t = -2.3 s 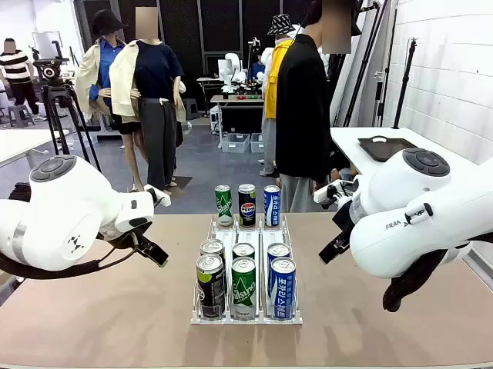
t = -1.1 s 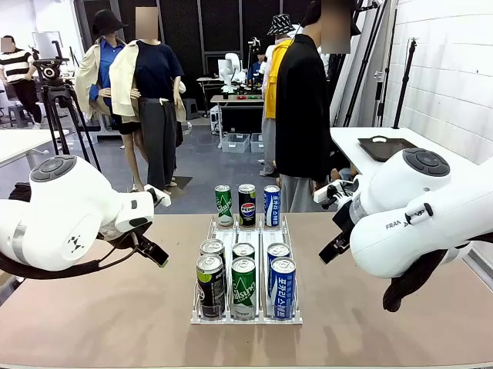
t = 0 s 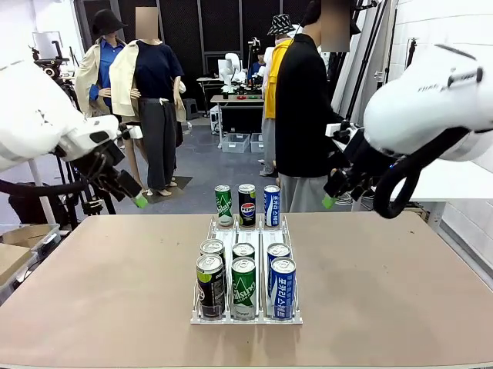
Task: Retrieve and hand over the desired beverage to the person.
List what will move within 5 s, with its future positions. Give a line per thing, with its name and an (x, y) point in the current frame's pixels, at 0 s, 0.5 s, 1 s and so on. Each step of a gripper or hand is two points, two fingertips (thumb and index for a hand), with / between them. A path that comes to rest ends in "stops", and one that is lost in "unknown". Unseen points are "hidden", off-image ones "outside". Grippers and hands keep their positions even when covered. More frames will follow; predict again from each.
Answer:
dark serving tray: hidden (387, 140) (367, 134) (312, 137) (269, 149) (258, 161) (253, 168) (249, 170) (249, 173) (250, 176) (249, 178)
hand on the left: outside (381, 135)/(378, 146) (349, 129)/(346, 142) (281, 129)/(276, 145) (233, 139)/(222, 152) (222, 151)/(208, 163) (218, 159)/(203, 173) (212, 160)/(199, 175) (212, 162)/(199, 177) (207, 170)/(200, 179) (204, 176)/(200, 182)
hand on the right: outside (374, 121)/(373, 128) (370, 113)/(371, 123) (341, 119)/(344, 129) (310, 137)/(315, 147) (302, 150)/(308, 161) (299, 158)/(305, 170) (294, 159)/(301, 172) (295, 167)/(302, 175) (300, 170)/(304, 181) (290, 178)/(298, 193)
robot's left gripper: (142, 206)/(123, 199) (127, 186)/(114, 192) (83, 162)/(78, 181) (69, 146)/(67, 169) (66, 149)/(66, 173) stops
robot's right gripper: (352, 199)/(326, 205) (371, 178)/(350, 174) (408, 149)/(398, 133) (449, 163)/(449, 141) (463, 172)/(470, 146) (465, 179)/(472, 153) stops

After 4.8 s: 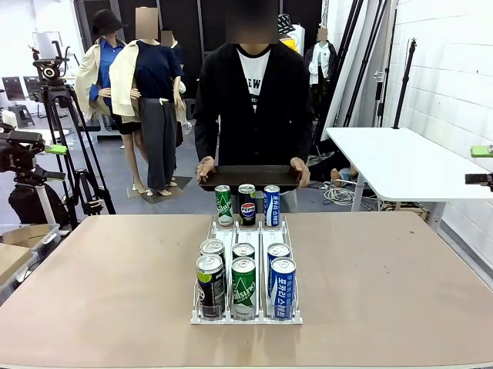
black Pepsi can: (247, 205) (247, 205) (246, 199) (245, 193) (246, 176) (247, 152) (248, 137) (248, 136) (248, 139) (249, 146) (246, 183)
hand on the right: (303, 171)/(304, 185) (270, 187)/(289, 205) (257, 182)/(275, 200) (244, 177)/(261, 194) (239, 164)/(256, 174) (238, 144)/(258, 146) (238, 132)/(259, 129) (238, 132)/(259, 129) (238, 135)/(259, 133) (239, 141)/(259, 139) (237, 169)/(256, 175)

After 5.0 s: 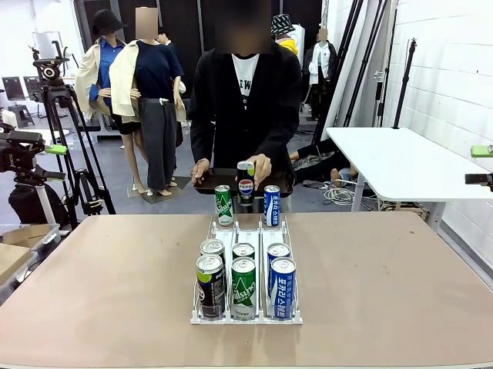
dark serving tray: (243, 181) (242, 181) (242, 181) (242, 181) (241, 179) (240, 177) (243, 175) (247, 175) (250, 175) stops
black Pepsi can: (246, 183) (246, 198) (246, 204) stops
hand on the right: (237, 169)/(256, 175) (239, 182)/(257, 190) (243, 184)/(259, 194) (273, 177)/(280, 187) (291, 171)/(293, 183) (291, 168)/(291, 181) (295, 166)/(293, 179) (298, 167)/(297, 179) (300, 169)/(301, 178) stops
robot's left gripper: (65, 152)/(65, 176) (65, 152)/(65, 176) (65, 152)/(65, 176) (65, 152)/(65, 176) (65, 153)/(65, 176) (70, 152)/(71, 177) (78, 153)/(78, 179) (100, 150)/(96, 176) (141, 162)/(130, 184) (174, 177)/(156, 194) (198, 192)/(173, 202)

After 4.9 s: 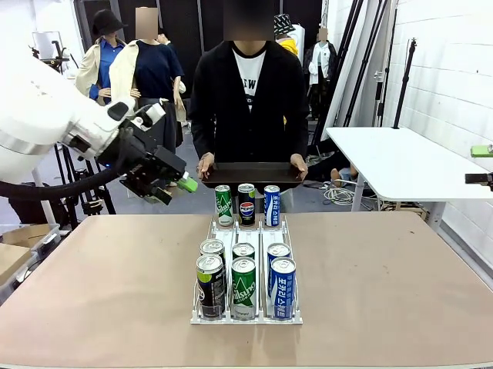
robot's left gripper: (193, 189)/(170, 200) (210, 205)/(180, 211) (222, 221)/(187, 221) (228, 231)/(192, 230) (226, 242)/(188, 241) (225, 244)/(187, 245) (222, 247)/(185, 249) (221, 256)/(185, 256) (220, 262)/(185, 260) (224, 266)/(189, 262) (225, 269)/(191, 264)

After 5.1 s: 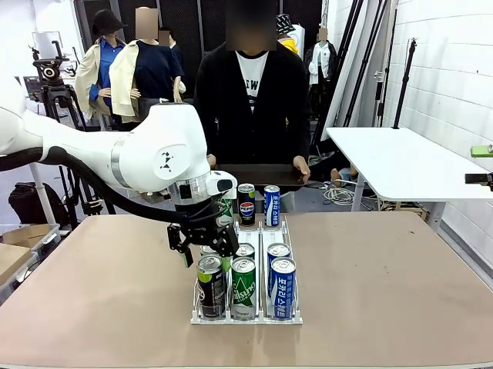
black Pepsi can: (211, 287) (211, 287) (211, 287) (212, 287) (211, 287) (210, 287) (210, 287) (210, 268) (202, 229) (187, 196) (149, 171)
black Pepsi can: (213, 268) (213, 268) (213, 268) (213, 268) (213, 268) (213, 268) (213, 268) (212, 280) (211, 284) stops
robot's left gripper: (226, 270)/(191, 265) (231, 280)/(196, 275) (231, 278)/(197, 274) (222, 281)/(198, 278) (221, 281)/(197, 278) (221, 281)/(197, 278) (221, 281)/(197, 278) (224, 258)/(199, 254) (219, 224)/(192, 221) (206, 189)/(177, 186) (161, 158)/(131, 156)

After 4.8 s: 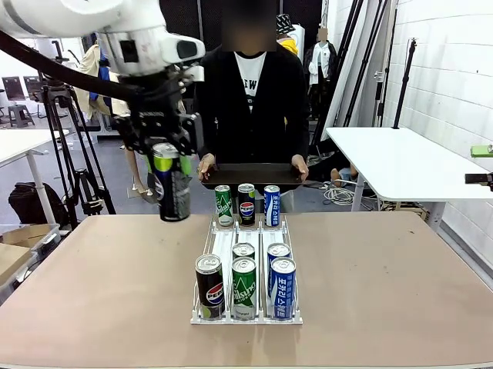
dark serving tray: (253, 175) (253, 175) (253, 175) (253, 175) (253, 175) (253, 173) (252, 162) (254, 167) (243, 197) (245, 212) (247, 212)
black Pepsi can: (171, 182) (116, 154) (92, 154) (88, 152) (90, 155) (90, 155) (90, 155) (90, 155) (91, 156) (106, 150) (144, 142)
hand on the left: (204, 171)/(200, 179) (204, 171)/(200, 179) (204, 171)/(200, 179) (204, 171)/(200, 179) (204, 171)/(200, 179) (204, 168)/(199, 176) (201, 152)/(194, 165) (180, 154)/(182, 168) (161, 184)/(159, 194) (162, 199)/(157, 205) (165, 199)/(160, 205)
hand on the right: (303, 171)/(303, 180) (303, 171)/(303, 180) (303, 171)/(303, 180) (303, 171)/(303, 180) (303, 171)/(303, 180) (303, 167)/(304, 177) (308, 151)/(310, 164) (326, 155)/(326, 169) (324, 183)/(327, 196) (328, 198)/(333, 207) (330, 199)/(334, 208)
robot's left gripper: (185, 172)/(155, 170) (127, 139)/(96, 139) (104, 142)/(75, 142) (101, 144)/(74, 145) (101, 144)/(74, 145) (101, 144)/(74, 145) (101, 144)/(74, 145) (101, 144)/(74, 145) (101, 144)/(74, 145) (115, 141)/(88, 141) (158, 131)/(133, 130)

